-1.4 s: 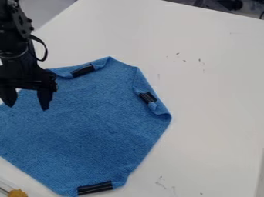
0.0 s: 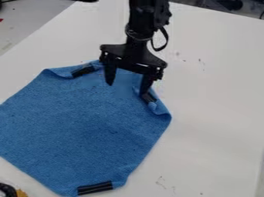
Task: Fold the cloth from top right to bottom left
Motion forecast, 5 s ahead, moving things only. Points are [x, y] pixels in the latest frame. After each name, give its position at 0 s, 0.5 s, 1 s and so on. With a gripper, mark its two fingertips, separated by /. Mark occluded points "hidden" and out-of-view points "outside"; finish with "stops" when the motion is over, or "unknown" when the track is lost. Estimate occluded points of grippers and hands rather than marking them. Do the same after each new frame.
blue cloth with black tape: [81, 125] [81, 125] [81, 125] [81, 125] [81, 125] [81, 125] [81, 125] [81, 125] [81, 125] [76, 126] [68, 128]
black robot gripper: [110, 85]/[143, 94] [123, 86]/[153, 94] [126, 88]/[154, 95] [125, 93]/[151, 100] [127, 95]/[149, 102] [133, 97]/[147, 102] [139, 100]/[146, 101] [132, 99]/[152, 103] [139, 100]/[150, 103] [119, 100]/[128, 102] [83, 100]/[91, 100]

